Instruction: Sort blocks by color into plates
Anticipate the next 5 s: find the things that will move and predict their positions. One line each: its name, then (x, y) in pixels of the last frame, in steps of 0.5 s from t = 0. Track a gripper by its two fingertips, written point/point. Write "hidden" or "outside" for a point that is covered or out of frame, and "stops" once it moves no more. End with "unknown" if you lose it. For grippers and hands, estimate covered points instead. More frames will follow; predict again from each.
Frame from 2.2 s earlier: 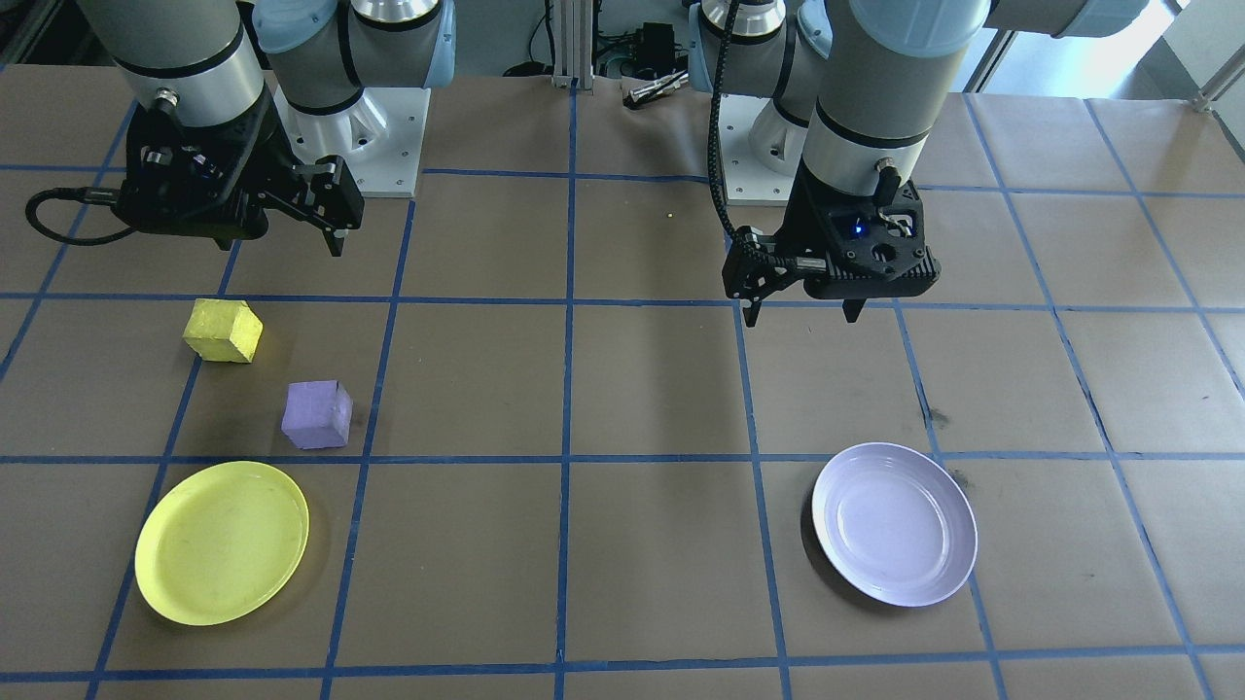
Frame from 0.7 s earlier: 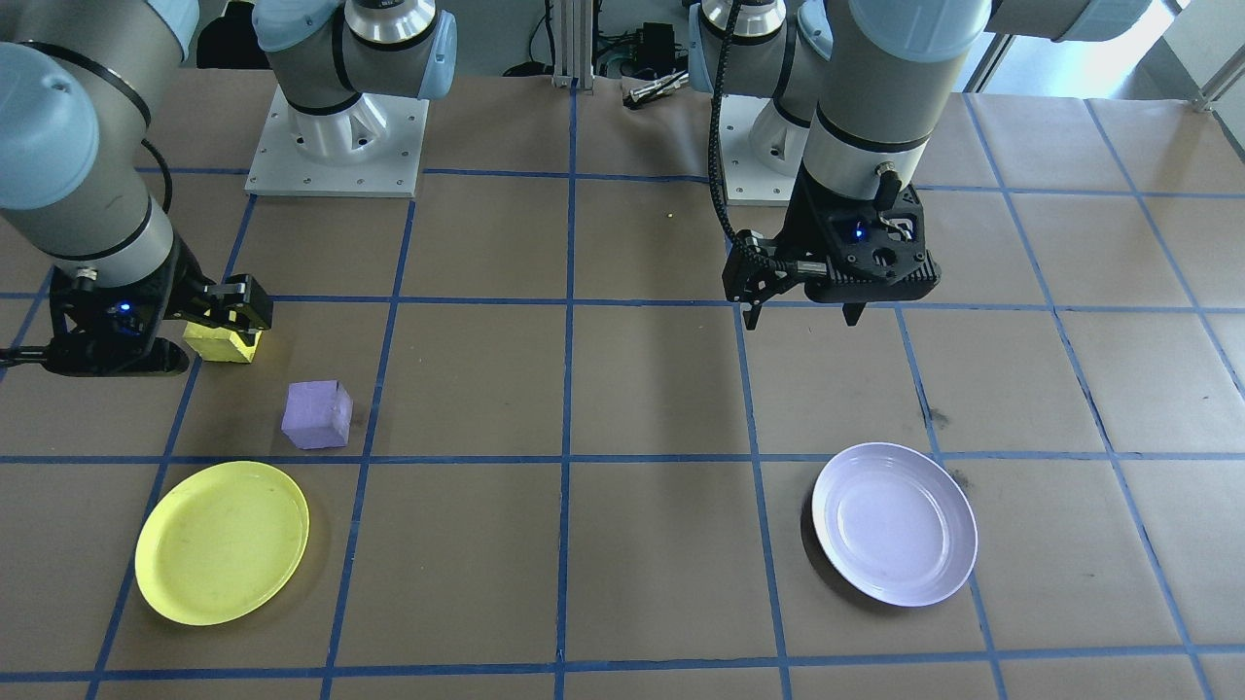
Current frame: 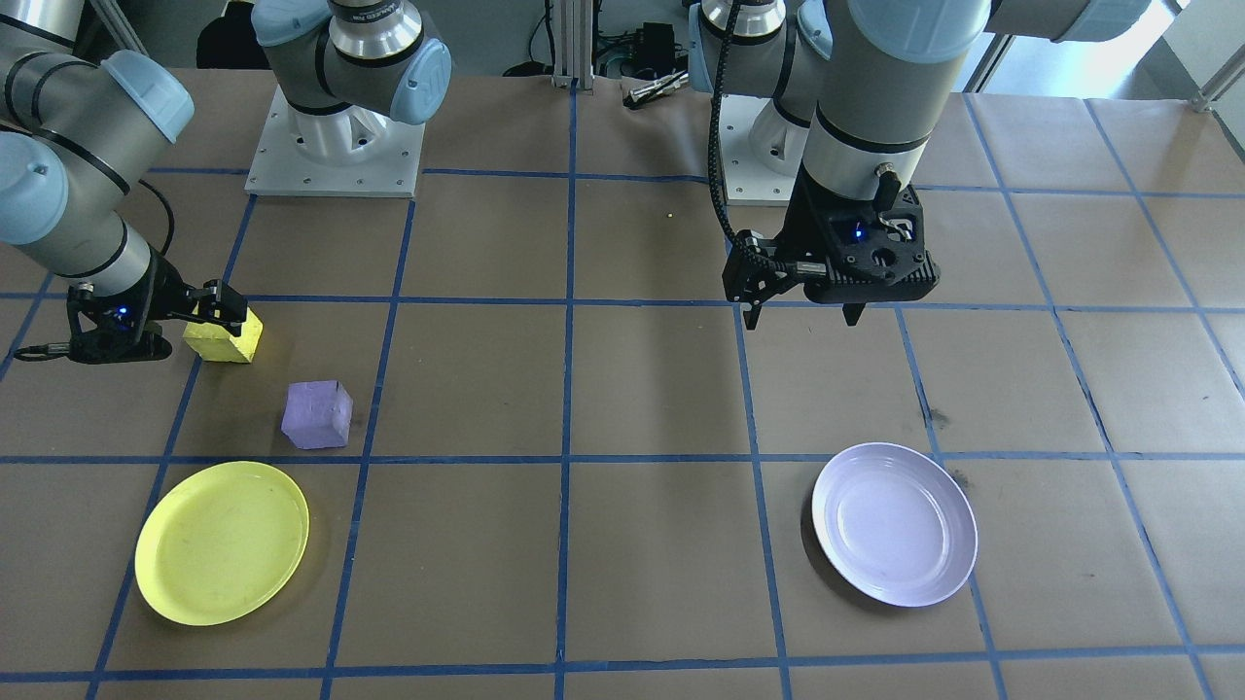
yellow block: (224, 331) (223, 331) (189, 372) (156, 413) (148, 458) (199, 514) (211, 539) stops
robot's left gripper: (845, 318)/(753, 322) (845, 319)/(753, 324) (845, 320)/(753, 324) (845, 319)/(753, 324) (848, 321)/(756, 325) (849, 321)/(756, 326) (849, 322)/(757, 327) (849, 323)/(757, 327) (865, 323)/(773, 330) (872, 327)/(781, 335) (876, 319)/(784, 327)
robot's right gripper: (237, 332)/(164, 337) (246, 339)/(192, 343) (233, 339)/(211, 340) (184, 358)/(156, 358) (171, 487)/(135, 492) (236, 529)/(181, 535) (248, 531)/(172, 539) (278, 501)/(203, 508) (331, 422)/(264, 431) (336, 415)/(291, 421) (336, 408)/(306, 411)

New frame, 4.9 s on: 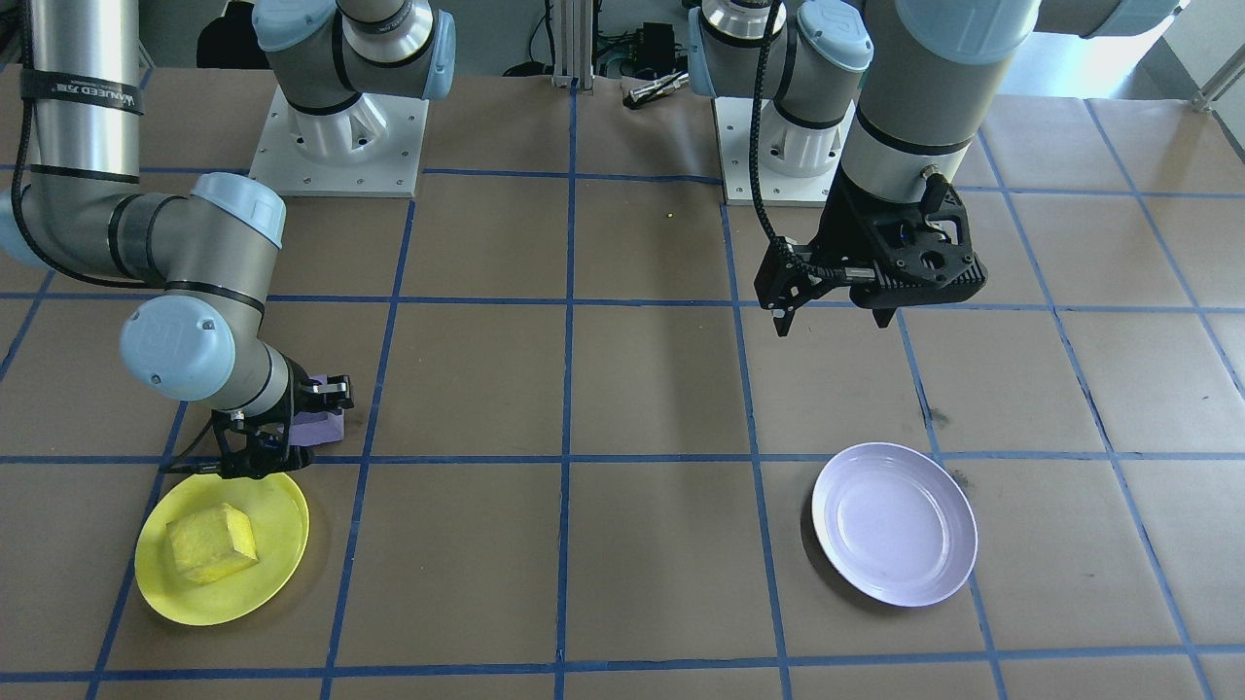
purple block: (317, 414) (438, 404) (573, 397) (649, 399) (662, 407) stops
robot's left gripper: (876, 321)/(784, 329) (875, 315)/(783, 323) (876, 315)/(785, 323) (875, 318)/(783, 327) (872, 321)/(781, 329) (824, 348)/(742, 354) (752, 373)/(675, 375) (712, 383)/(639, 384) (685, 396)/(614, 393) (701, 403)/(631, 397) (672, 411)/(663, 410)
robot's right gripper: (332, 410)/(303, 413) (434, 400)/(395, 399) (614, 385)/(564, 384) (687, 381)/(616, 383) (650, 384)/(573, 384) (510, 340)/(423, 323) (399, 279)/(304, 255) (399, 259)/(298, 257) stops

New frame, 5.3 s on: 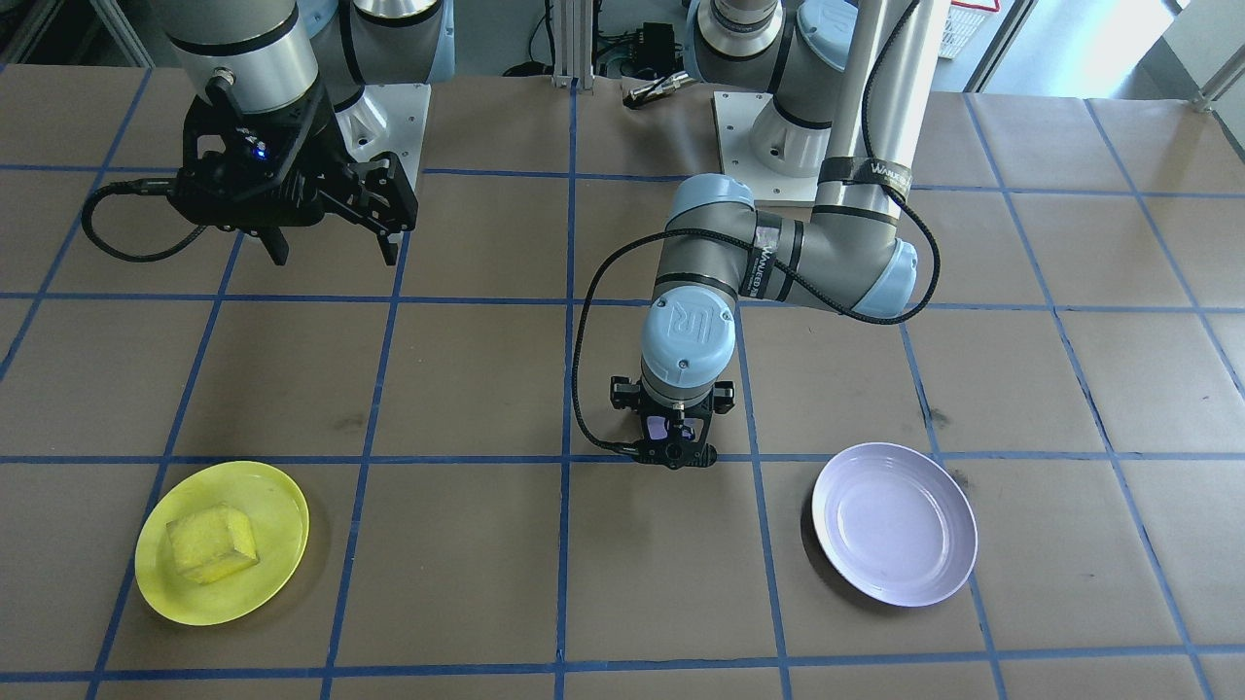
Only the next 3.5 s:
purple block: (667, 410) (761, 428) (855, 446) (922, 469) (924, 503) (925, 536) (926, 550) (926, 550)
robot's left gripper: (666, 412)/(666, 412) (692, 386)/(692, 386) (841, 407)/(841, 407) (927, 466)/(927, 466) (966, 493)/(890, 496) (966, 495)/(888, 498) (977, 441)/(894, 450) (914, 297)/(822, 307)

